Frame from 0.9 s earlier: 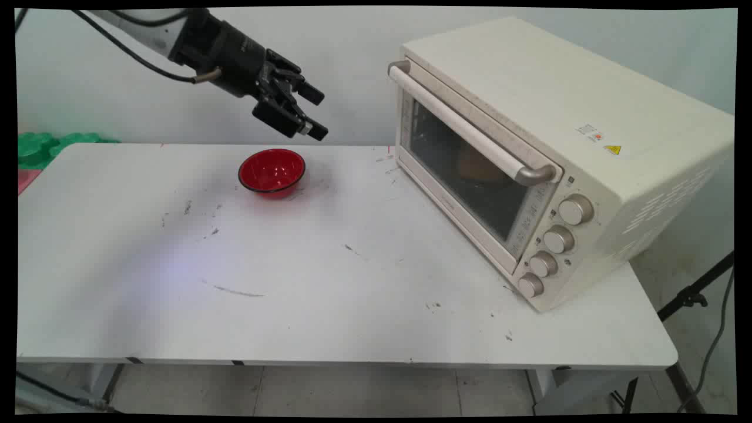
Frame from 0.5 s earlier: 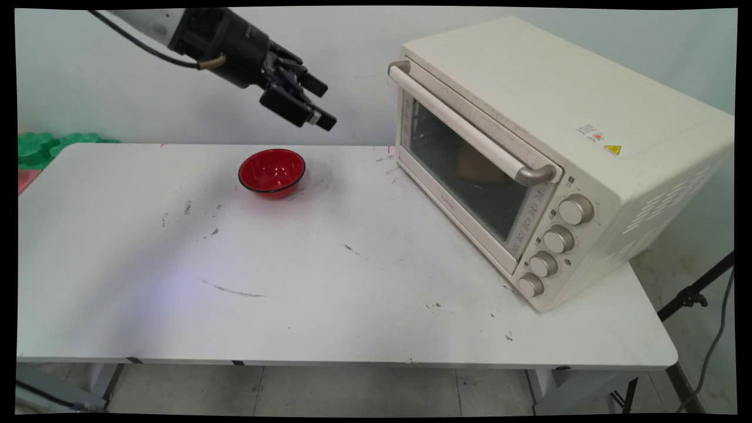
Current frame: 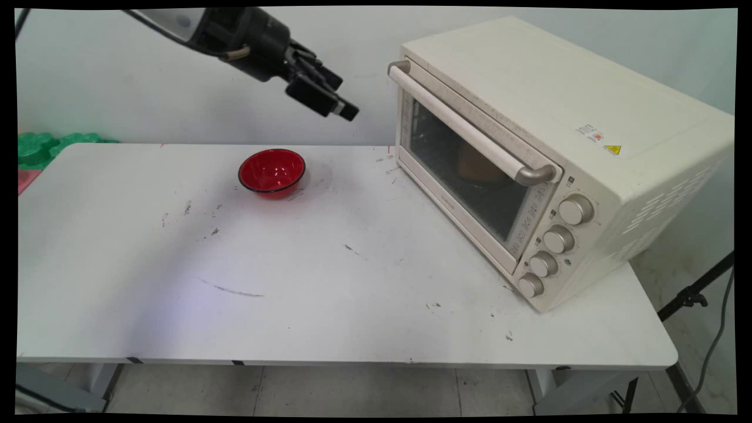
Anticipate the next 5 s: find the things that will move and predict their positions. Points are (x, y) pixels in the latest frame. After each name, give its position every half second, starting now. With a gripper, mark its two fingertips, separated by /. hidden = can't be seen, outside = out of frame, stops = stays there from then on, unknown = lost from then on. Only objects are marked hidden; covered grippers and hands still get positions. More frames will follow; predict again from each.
oven door with glass window: (465, 161) (465, 161) (465, 161) (465, 161) (465, 161) (465, 161) (465, 161) (463, 163) (457, 167) (447, 173) (436, 181)
black robot gripper: (355, 115)/(340, 85) (387, 106)/(365, 78) (423, 102)/(399, 78) (446, 97)/(424, 85) (458, 96)/(438, 97) (465, 101)/(447, 107) (464, 107)/(454, 112) (458, 112)/(451, 117) (442, 119)/(435, 124) (422, 130)/(415, 134) (402, 145)/(394, 149)

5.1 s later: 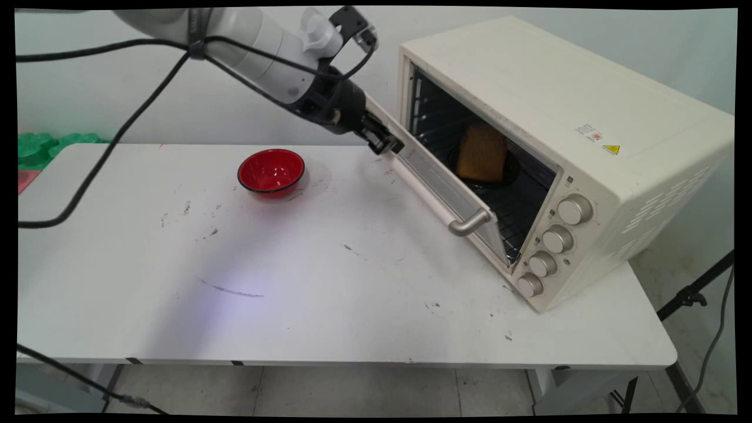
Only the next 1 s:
oven door with glass window: (435, 182) (426, 189) (417, 196)
black robot gripper: (399, 147)/(391, 152) (385, 162)/(376, 166) (370, 177)/(362, 181)

